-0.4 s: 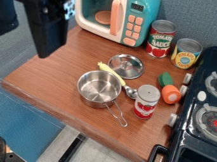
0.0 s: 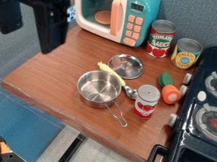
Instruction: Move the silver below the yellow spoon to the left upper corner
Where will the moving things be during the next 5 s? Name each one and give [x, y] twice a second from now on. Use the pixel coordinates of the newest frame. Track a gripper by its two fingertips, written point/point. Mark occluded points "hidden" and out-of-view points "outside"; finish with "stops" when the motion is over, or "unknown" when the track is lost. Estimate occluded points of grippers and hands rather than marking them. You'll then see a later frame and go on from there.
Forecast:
silver pot with wire handle: [100, 91] [100, 91] [100, 91] [100, 91] [100, 91] [100, 91] [97, 88] [91, 74] [84, 53] [73, 34] [71, 32]
black robot gripper: [12, 30]/[51, 49] [45, 51]/[78, 67] [79, 71]/[105, 84] [91, 80]/[114, 92] [97, 84]/[118, 95] [103, 90]/[121, 100] [106, 93]/[115, 98] [102, 78]/[107, 81] [95, 52]/[100, 54] [84, 31]/[88, 33] [77, 29]/[81, 32]

